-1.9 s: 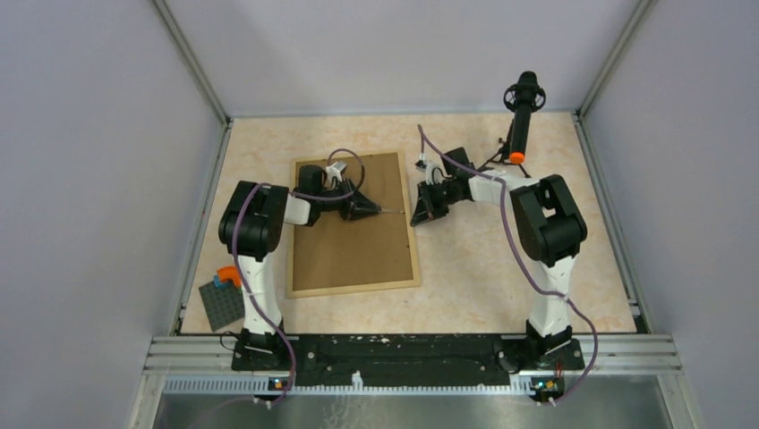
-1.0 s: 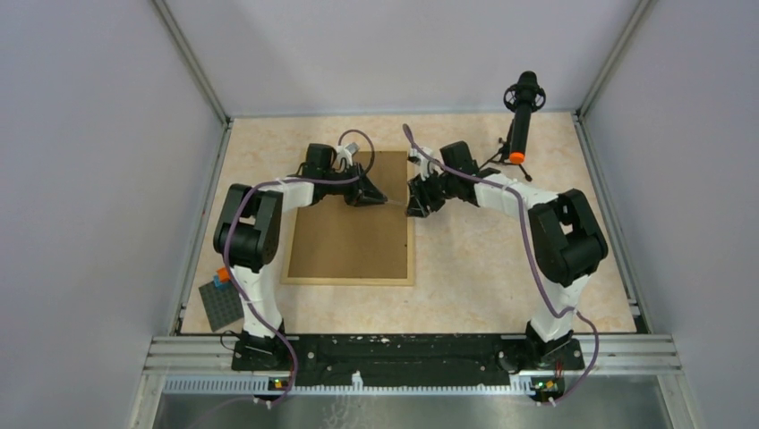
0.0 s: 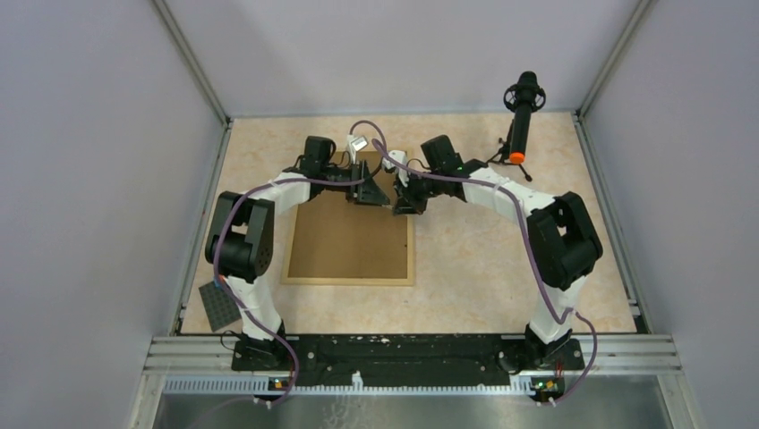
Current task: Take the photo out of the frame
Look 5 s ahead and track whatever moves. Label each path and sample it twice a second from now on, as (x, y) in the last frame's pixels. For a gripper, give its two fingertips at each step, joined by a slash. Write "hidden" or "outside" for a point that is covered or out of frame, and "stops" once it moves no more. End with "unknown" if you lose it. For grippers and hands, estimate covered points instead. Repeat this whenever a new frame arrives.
robot's right gripper: (393, 212)/(393, 211) (393, 218)/(393, 217) (393, 220)/(393, 220) (399, 211)/(404, 201) (421, 209)/(429, 204) (415, 215)/(421, 213) (410, 216)/(413, 215) stops

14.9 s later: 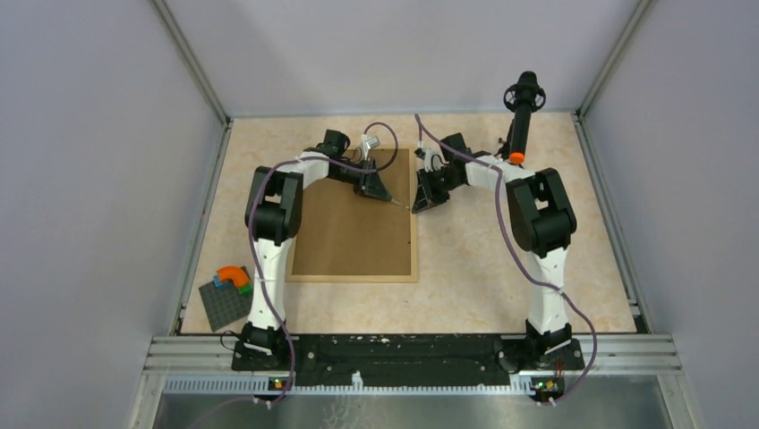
thin screwdriver: (387, 199) (384, 204) (384, 212) (372, 218) (378, 225) (376, 229) (373, 231) (376, 231) (379, 234) stops
robot's left gripper: (390, 200)/(391, 200) (389, 207)/(390, 206) (388, 223)/(389, 222) (378, 225)/(379, 225) (383, 232)/(384, 232) (382, 237)/(383, 234) (374, 235)/(378, 229) (384, 230)/(385, 228) (384, 237)/(386, 234) (383, 237)/(384, 236) (380, 240)/(381, 239)
robot's right gripper: (413, 212)/(415, 212) (414, 212)/(415, 212) (413, 211)/(416, 211) (413, 221)/(422, 214) (395, 234)/(398, 219) (394, 235)/(394, 234) (390, 237)/(390, 237) (386, 241)/(387, 241) (388, 243)/(388, 242) (399, 247)/(408, 230) (423, 244)/(432, 242)

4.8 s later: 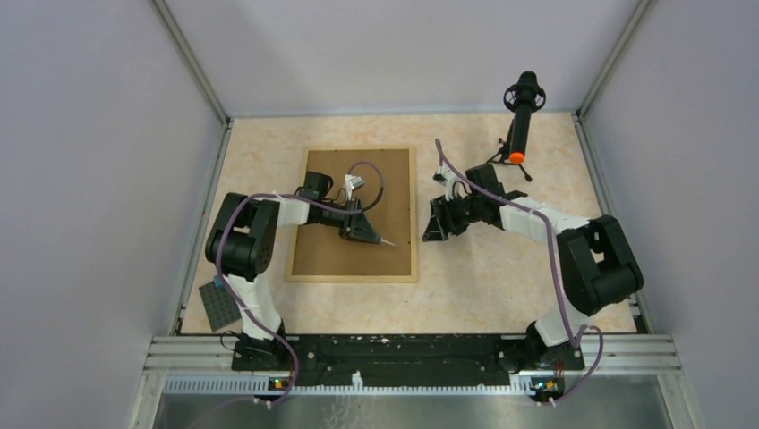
robot's left gripper: (379, 240)/(380, 239) (381, 239)/(383, 237) (389, 234)/(391, 232) (393, 230)/(394, 228) (388, 227)/(391, 225) (387, 237)/(388, 238) (388, 242)/(389, 242) (386, 241)/(388, 240) (382, 238)/(383, 238) (384, 238)/(386, 238) (388, 238)/(390, 238)
robot's right gripper: (424, 238)/(434, 232) (421, 245)/(429, 244) (402, 239)/(408, 229) (400, 242)/(403, 234) (394, 250)/(394, 250) (396, 256)/(396, 255) (396, 257)/(397, 252) (421, 241)/(429, 234) (419, 249)/(425, 247) (415, 245)/(418, 244) (416, 244)/(416, 244)

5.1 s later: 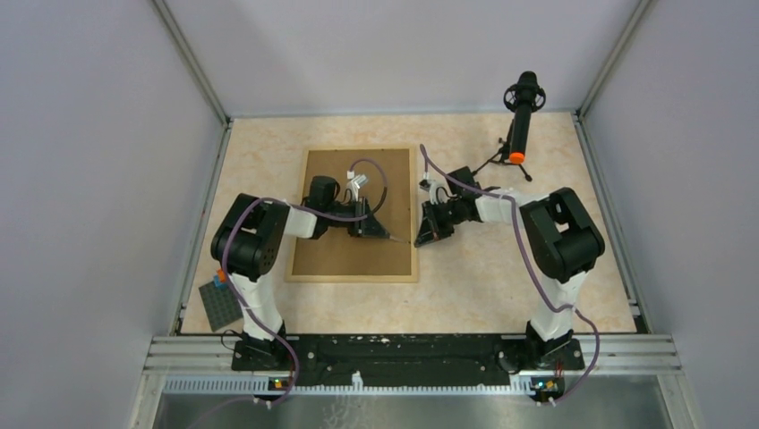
wooden picture frame: (356, 213) (355, 213) (355, 213) (355, 213) (355, 213) (356, 219) (356, 227) stops
thin screwdriver: (385, 236) (396, 226) (388, 228) (378, 224) (368, 221) (363, 219) (370, 223) (379, 217) (383, 208) stops
robot's left gripper: (390, 236)/(391, 236) (406, 221)/(408, 222) (394, 218)/(396, 219) (372, 207)/(374, 207) (368, 209)/(371, 210) (366, 210)/(369, 210) (372, 215)/(375, 215) (382, 208)/(383, 208) (385, 196)/(387, 196) (386, 200)/(387, 198) (379, 200)/(380, 198)
robot's right gripper: (415, 244)/(416, 244) (415, 245)/(415, 245) (413, 236)/(424, 235) (404, 241)/(421, 239) (411, 241)/(416, 241) (415, 245)/(416, 245) (414, 257)/(419, 256) (413, 235)/(436, 226) (401, 208)/(418, 187) (395, 215)/(401, 198) (396, 213)/(401, 197)

